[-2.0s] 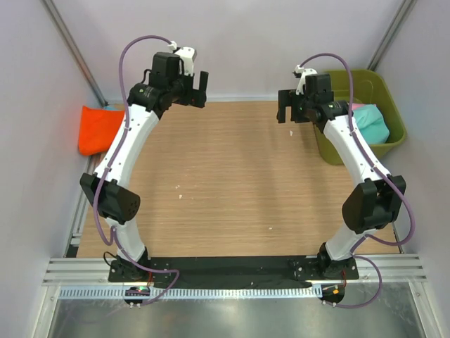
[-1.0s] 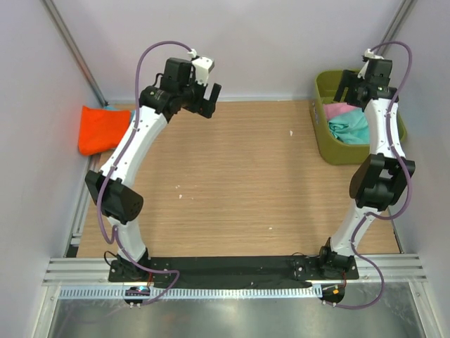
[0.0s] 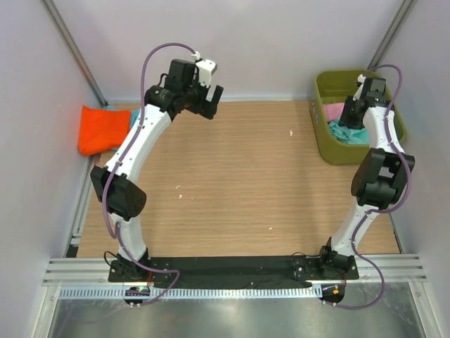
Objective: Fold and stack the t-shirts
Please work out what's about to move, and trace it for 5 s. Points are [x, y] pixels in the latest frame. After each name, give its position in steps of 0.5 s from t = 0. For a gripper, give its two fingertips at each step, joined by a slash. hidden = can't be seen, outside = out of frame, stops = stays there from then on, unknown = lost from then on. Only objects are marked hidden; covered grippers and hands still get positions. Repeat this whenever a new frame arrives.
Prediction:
turquoise t-shirt: [360, 125] [357, 120] [317, 77] [261, 145] [254, 167] [254, 167] [254, 167] [253, 166] [251, 164] [215, 138] [227, 163]
robot's left gripper: [193, 100]/[216, 111] [188, 93]/[212, 104] [144, 81]/[171, 83] [160, 101]/[183, 104] [198, 149]/[214, 151] [207, 159]/[221, 161] [175, 137]/[191, 138] [165, 136]/[182, 136] [162, 135]/[179, 135] [143, 121]/[161, 119] [149, 124]/[166, 122]
robot's right gripper: [339, 125]/[346, 127] [352, 99]/[352, 99] [321, 49]/[321, 49] [282, 97]/[304, 94] [263, 151]/[279, 145] [256, 183]/[265, 169] [238, 192]/[242, 178] [230, 195]/[235, 181] [230, 178]/[230, 177] [224, 100]/[224, 99] [274, 161]/[275, 160]

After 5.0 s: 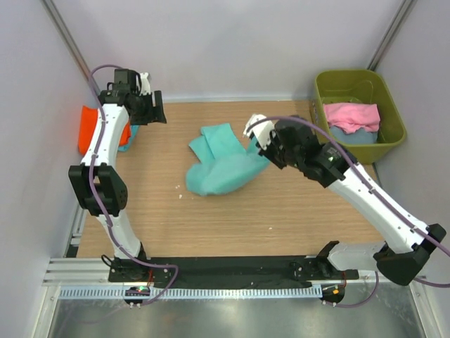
turquoise t-shirt: [225, 161] [247, 178] [247, 178] [247, 178] [247, 178] [246, 177] [246, 177] [246, 177] [246, 177] [246, 177] [245, 170]
robot's left gripper: [149, 124]/[166, 121] [165, 128]/[180, 126] [195, 137]/[202, 138] [199, 133]/[208, 135] [201, 135]/[209, 137] [206, 134]/[206, 134] stops
robot's right gripper: [270, 151]/[270, 150] [268, 160]/[284, 143] [271, 155]/[287, 142] [272, 158]/[288, 146] [272, 160]/[289, 147] [278, 163]/[295, 152] [283, 165]/[297, 159] [275, 160]/[286, 155] [275, 164]/[283, 160] [272, 162]/[275, 160] [277, 161]/[277, 161]

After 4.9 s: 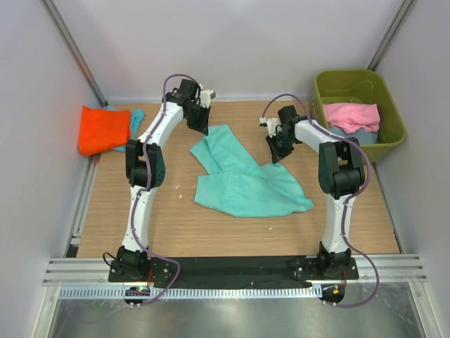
turquoise t-shirt: [246, 177] [241, 145] [240, 122] [262, 140] [246, 179] [244, 183] stops
robot's left gripper: [208, 134]/[208, 134] [198, 109]/[198, 109] [172, 78]/[172, 78] [164, 102]/[165, 102] [187, 146]/[191, 148] [183, 150]/[187, 150] [195, 156]/[198, 155] [192, 158]/[195, 156] [186, 158]/[191, 155] [188, 158]/[191, 156] [192, 159]/[194, 158]
robot's right gripper: [274, 162]/[274, 162] [289, 101]/[289, 101] [317, 77]/[317, 77] [343, 84]/[343, 84] [306, 130]/[306, 130] [300, 146]/[300, 146] [300, 149]/[300, 149] [301, 151]/[301, 151] [302, 151]/[302, 151] stops

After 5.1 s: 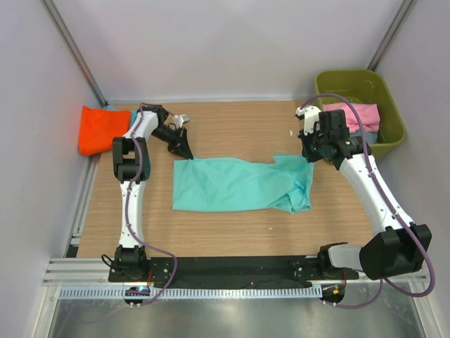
turquoise t-shirt: [244, 183] [245, 178] [255, 151] [258, 142] [252, 160] [238, 196] [235, 201] [236, 176] [233, 170] [233, 172] [233, 182]
robot's left gripper: [193, 158]/[193, 158] [189, 143]/[189, 143] [173, 111]/[173, 111] [137, 97]/[137, 97] [99, 88]/[99, 88] [131, 109]/[131, 109] [164, 145]/[164, 146] [168, 127]/[168, 127] [166, 117]/[166, 117] [165, 124]/[165, 124] [164, 138]/[164, 138]
robot's right gripper: [304, 154]/[304, 154] [312, 143]/[312, 143] [337, 102]/[337, 102] [370, 83]/[370, 83] [433, 84]/[433, 84] [352, 95]/[352, 95] [301, 120]/[301, 120] [287, 98]/[287, 98] [283, 98]/[283, 98] [292, 102]/[292, 102] [293, 131]/[293, 131]

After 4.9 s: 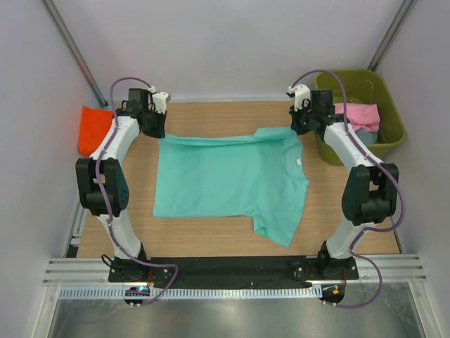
turquoise t-shirt: [233, 181] [233, 184] [234, 185] [234, 186] [234, 186] [234, 186] [234, 186] [234, 186] [233, 180] [232, 169] [232, 164]
robot's left gripper: [164, 136]/[164, 136] [163, 143]/[163, 143] [162, 152]/[166, 153] [163, 135]/[175, 136] [178, 163]/[188, 163] [177, 162]/[188, 163] [175, 159]/[185, 159] [170, 153]/[181, 153] [170, 149]/[181, 149] [171, 136]/[182, 137] [161, 119]/[175, 121]
robot's right gripper: [293, 127]/[293, 127] [294, 134]/[294, 134] [286, 156]/[290, 154] [280, 145]/[289, 140] [271, 153]/[277, 151] [248, 166]/[253, 163] [262, 162]/[267, 159] [269, 156]/[275, 154] [270, 151]/[277, 148] [268, 134]/[275, 131] [275, 129]/[285, 124]

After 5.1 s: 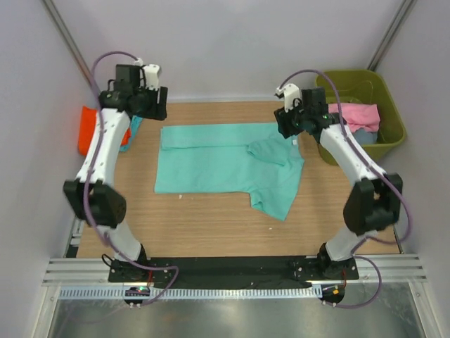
robot's left gripper: [151, 113]/[167, 116] [149, 171]/[163, 175] [148, 170]/[162, 173] [148, 169]/[163, 172] [149, 169]/[163, 172] [146, 171]/[161, 172] [145, 195]/[155, 192] [153, 196]/[160, 193] [155, 194]/[161, 191] [158, 194]/[161, 192] [159, 192]/[159, 192]
robot's right gripper: [279, 131]/[289, 124] [280, 209]/[283, 197] [281, 220]/[281, 207] [282, 225]/[282, 213] [283, 225]/[283, 216] [282, 218]/[282, 217] [284, 214]/[284, 214] [284, 212]/[284, 212] [285, 212]/[285, 212] [285, 211]/[285, 211] [286, 208]/[286, 208]

